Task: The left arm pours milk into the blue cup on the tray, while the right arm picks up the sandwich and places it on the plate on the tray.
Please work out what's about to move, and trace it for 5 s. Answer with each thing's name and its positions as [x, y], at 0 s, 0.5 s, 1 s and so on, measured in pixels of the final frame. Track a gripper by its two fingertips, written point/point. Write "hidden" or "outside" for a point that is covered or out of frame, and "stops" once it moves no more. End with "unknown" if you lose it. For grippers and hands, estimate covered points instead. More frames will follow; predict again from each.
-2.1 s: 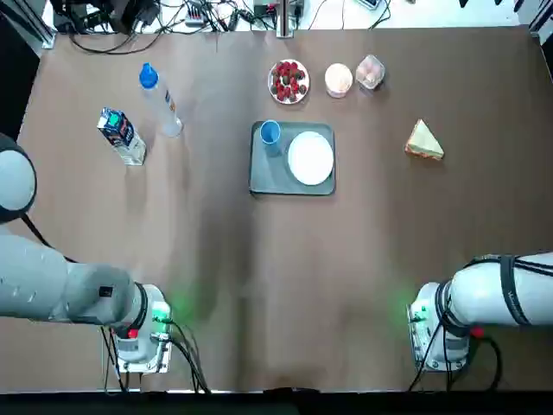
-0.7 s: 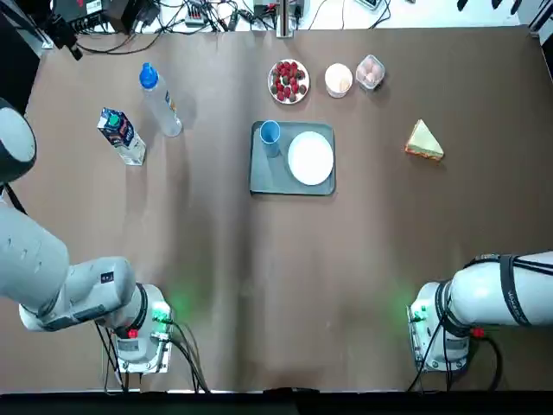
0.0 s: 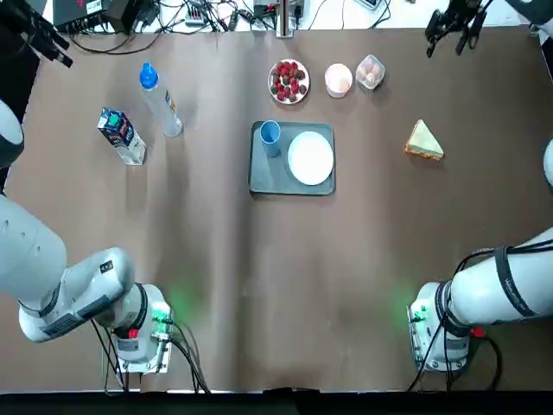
blue and white milk carton: [122, 137] [122, 137] [122, 137] [122, 137] [122, 137] [122, 137] [122, 137] [122, 136] [124, 134] [125, 132] [123, 114]
triangular sandwich: [423, 142] [423, 142] [423, 142] [423, 142] [423, 142] [423, 142] [421, 140] [405, 136] [369, 135] [333, 134] [315, 136]
left gripper: [70, 66]/[67, 46] [89, 92]/[93, 69] [86, 116]/[93, 88] [90, 130]/[97, 101] [94, 143]/[101, 113] [103, 152]/[107, 121] [110, 152]/[113, 125] [116, 150]/[118, 127] [121, 147]/[122, 126] [126, 145]/[125, 124] [124, 127]/[125, 107]
right gripper: [429, 57]/[458, 54] [418, 89]/[440, 89] [428, 104]/[446, 102] [429, 118]/[444, 115] [429, 131]/[441, 128] [423, 141]/[434, 136] [421, 143]/[431, 135] [406, 138]/[416, 130] [370, 136]/[380, 129] [335, 133]/[345, 128] [316, 133]/[328, 130]

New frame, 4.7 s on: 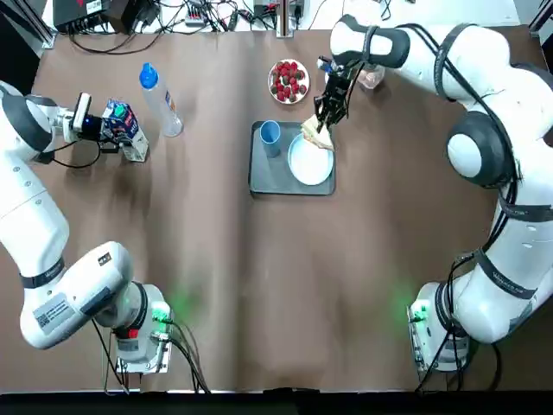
blue and white milk carton: [126, 131] [119, 99] [113, 67] [121, 52] [161, 70] [201, 88] [229, 103] [239, 110] [245, 114] [246, 113] [240, 104]
triangular sandwich: [316, 133] [313, 138] [310, 144] stops
left gripper: [128, 144]/[127, 124] [121, 113]/[123, 93] [115, 83]/[119, 62] [123, 68]/[130, 47] [161, 84]/[170, 65] [199, 100]/[211, 83] [226, 113]/[239, 96] [237, 121]/[248, 104] [244, 126]/[254, 108] [245, 127]/[254, 107] [239, 117]/[249, 98]
right gripper: [318, 132]/[328, 127] [314, 135]/[327, 133] [310, 137]/[326, 139] [322, 124]/[341, 128] [366, 79]/[390, 82] [410, 35]/[440, 37] [442, 11]/[475, 12] [456, 17]/[490, 20] [463, 21]/[498, 25] [460, 23]/[496, 25] [459, 25]/[494, 26]

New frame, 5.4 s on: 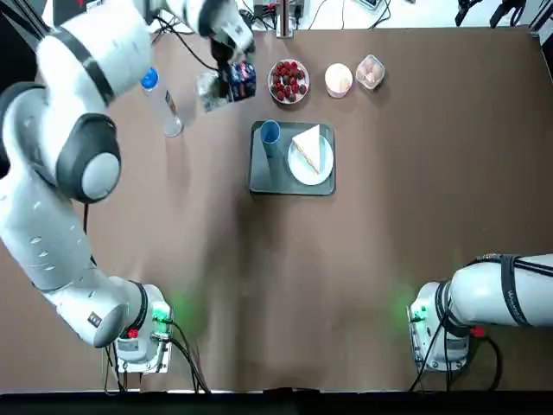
blue and white milk carton: [226, 86] [177, 72] [128, 58] [99, 75] [103, 103] [122, 122] [124, 127] [123, 128] stops
left gripper: [225, 97]/[236, 80] [176, 85]/[185, 66] [127, 72]/[135, 52] [100, 91]/[106, 71] [105, 120]/[107, 99] [122, 137]/[123, 116] [126, 140]/[126, 121] [112, 137]/[113, 114] [95, 133]/[96, 106] [76, 107]/[80, 78] [93, 69]/[104, 44]

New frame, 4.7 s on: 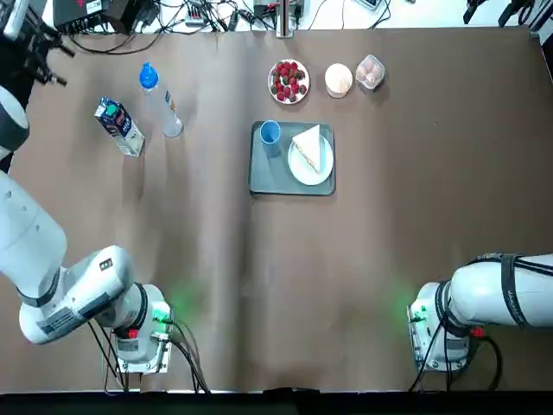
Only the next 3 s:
left gripper: [66, 84]/[73, 54] [116, 58]/[128, 36] [151, 54]/[156, 30] [136, 41]/[150, 26] [118, 34]/[143, 28] [104, 39]/[135, 35] [103, 42]/[135, 36]
right gripper: [466, 24]/[501, 26] [464, 25]/[499, 27] [432, 42]/[465, 40] [455, 33]/[489, 34] [470, 26]/[504, 29] stops

